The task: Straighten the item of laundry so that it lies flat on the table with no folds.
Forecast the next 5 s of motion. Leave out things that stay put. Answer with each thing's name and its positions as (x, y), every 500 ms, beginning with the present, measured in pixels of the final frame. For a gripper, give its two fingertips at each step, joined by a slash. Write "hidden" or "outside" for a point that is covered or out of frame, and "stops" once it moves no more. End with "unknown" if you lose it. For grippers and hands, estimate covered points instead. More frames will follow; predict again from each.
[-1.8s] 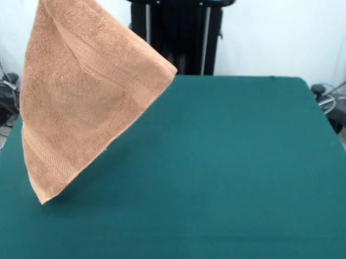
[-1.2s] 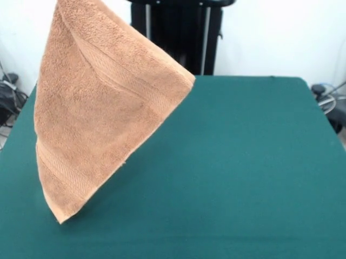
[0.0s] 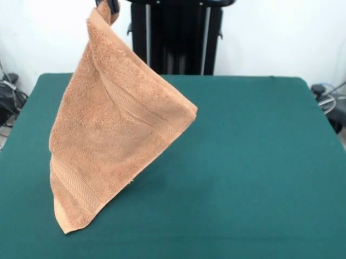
orange towel: (110, 126) (113, 133) (120, 141) (125, 146) (128, 147) (133, 140) (135, 122) (126, 114) (131, 125) (147, 138) (161, 154)
gripper: (109, 11)/(109, 11) (123, 27)/(123, 27) (148, 46)/(148, 46) (165, 62)/(165, 62) (181, 66)/(181, 66) (176, 52)/(176, 52) (147, 8)/(147, 8) outside (113, 5)/(113, 5) (146, 25)/(146, 25) (184, 51)/(184, 51)

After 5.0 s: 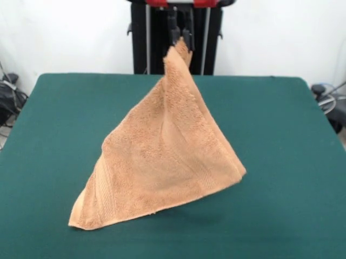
orange towel: (161, 154) (162, 155) (159, 159) (155, 159) (156, 159) (157, 159) (159, 159) stops
gripper: (187, 52)/(187, 52) (198, 63)/(197, 63) (203, 77)/(198, 77) (213, 78)/(189, 76) (219, 79)/(196, 77) (244, 75)/(221, 72) (291, 79)/(269, 75) (285, 90)/(264, 86) (218, 111)/(200, 104) (207, 136)/(189, 128) (228, 142)/(209, 135)

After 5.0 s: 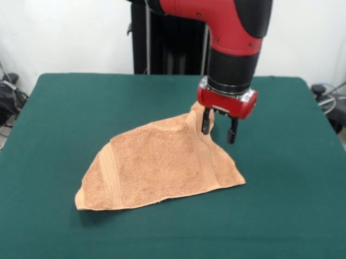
gripper: (228, 142)/(210, 136) (218, 152)/(200, 145) (210, 174)/(191, 166) (216, 179)/(197, 171) (217, 178)/(198, 170) (220, 176)/(201, 168) (267, 154)/(245, 147) (245, 162)/(224, 154) (202, 182)/(183, 173) (217, 185)/(199, 176) (235, 184)/(216, 176)

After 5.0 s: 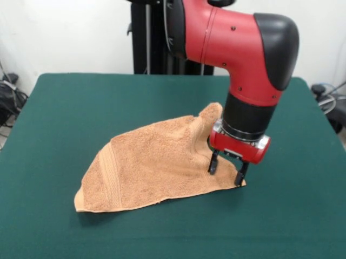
orange towel: (158, 163) (158, 163) (158, 163) (158, 163) (158, 163) (159, 163) (161, 165) (164, 167) (164, 167) (170, 168) (181, 171)
gripper: (235, 184)/(216, 176) (232, 184)/(212, 176) (235, 184)/(215, 175) (247, 182)/(226, 175) (238, 184)/(218, 176) (224, 191)/(205, 183) (246, 190)/(226, 183) (253, 189)/(233, 182) (249, 190)/(229, 183) (257, 188)/(237, 182) (271, 190)/(251, 183)

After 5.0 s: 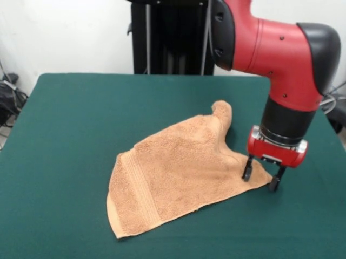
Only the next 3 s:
orange towel: (181, 170) (182, 171) (182, 171) (183, 171) (183, 171) (184, 171) (189, 172)
gripper: (269, 189)/(248, 182) (272, 190)/(252, 183) (274, 192)/(254, 183) (275, 193)/(256, 182) (275, 193)/(257, 181) (276, 194)/(259, 180) (278, 195)/(263, 180)

